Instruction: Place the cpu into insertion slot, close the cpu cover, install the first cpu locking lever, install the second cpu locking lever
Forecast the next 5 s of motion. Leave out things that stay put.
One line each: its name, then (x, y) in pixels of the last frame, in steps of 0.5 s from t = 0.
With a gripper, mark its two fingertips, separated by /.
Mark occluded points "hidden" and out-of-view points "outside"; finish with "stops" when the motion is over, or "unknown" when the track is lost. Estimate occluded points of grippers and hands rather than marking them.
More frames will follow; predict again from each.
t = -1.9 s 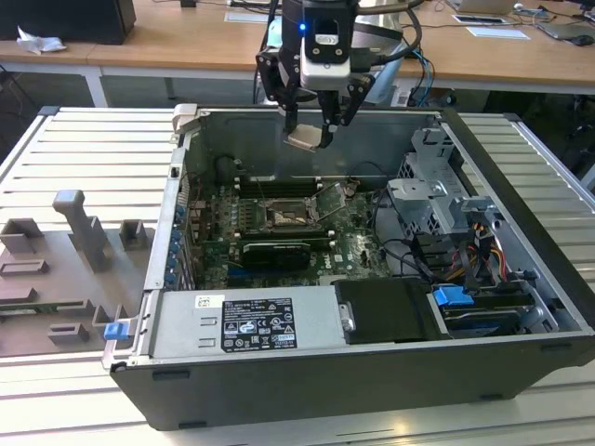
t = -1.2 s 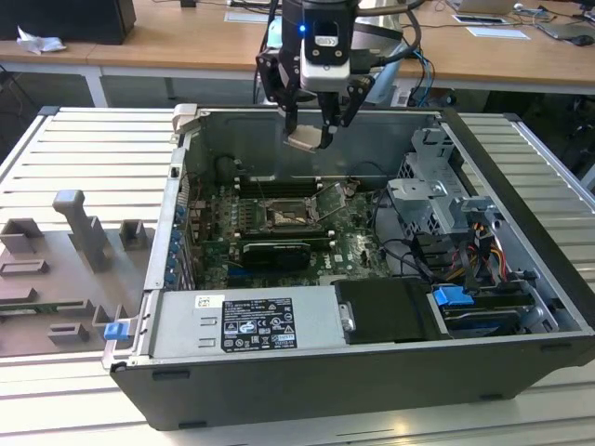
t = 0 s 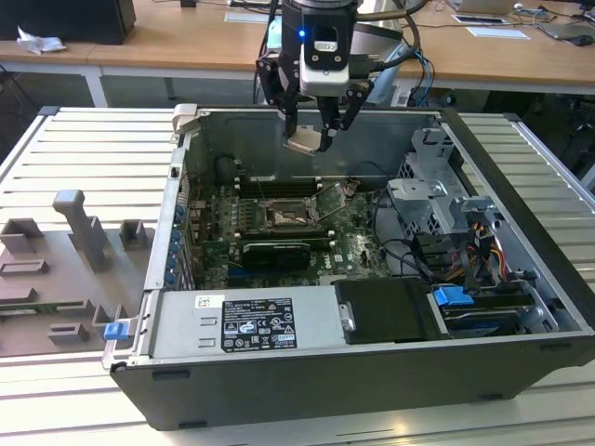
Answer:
silver CPU chip: (304, 141) (304, 142) (304, 144) (304, 146) (304, 148) (303, 153) (303, 160) (303, 166) (302, 171) (302, 176) (301, 180)
gripper: (322, 150)/(292, 139) (321, 151)/(292, 141) (321, 152)/(292, 141) (321, 154)/(293, 142) (321, 157)/(294, 145) (320, 163)/(295, 149) (319, 168)/(295, 154) (319, 175)/(296, 160) (318, 182)/(296, 166) (317, 187)/(297, 170) (316, 190)/(297, 173)

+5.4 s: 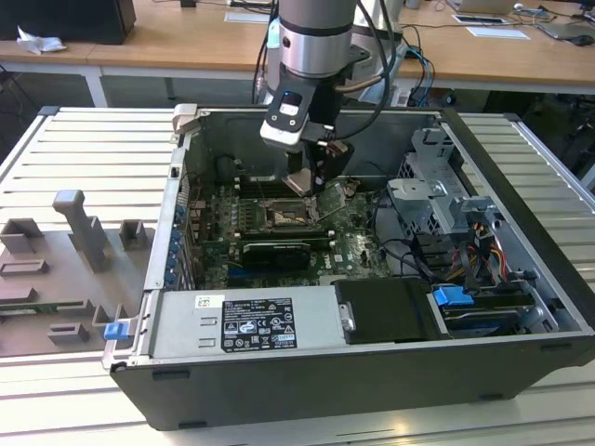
silver CPU chip: (300, 183) (300, 184) (300, 185) (300, 187) (300, 188) (299, 190) (299, 192) (299, 195) (299, 199) stops
gripper: (315, 192)/(296, 175) (314, 195)/(296, 178) (314, 197)/(296, 179) (314, 199)/(296, 181) (313, 200)/(296, 183) (313, 202)/(296, 184) (312, 204)/(297, 186) (311, 207)/(299, 188) (310, 212)/(299, 193) stops

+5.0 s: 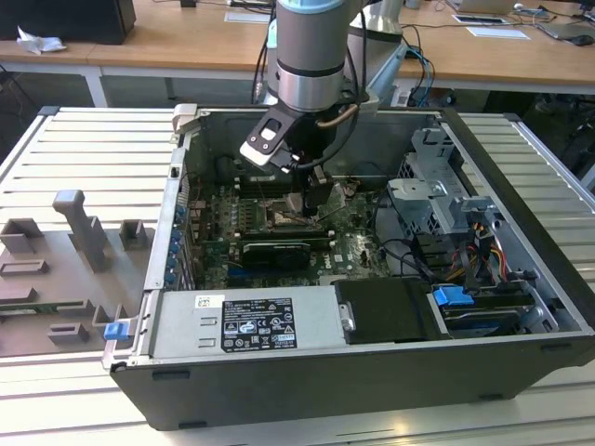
gripper: (308, 215)/(299, 195) (307, 215)/(299, 196) (307, 216)/(298, 197) (306, 217)/(299, 198) (306, 218)/(299, 199) (305, 217)/(299, 198) (305, 216)/(299, 196) (304, 213)/(299, 194) (302, 213)/(297, 194) (293, 216)/(289, 197) (292, 220)/(290, 201)

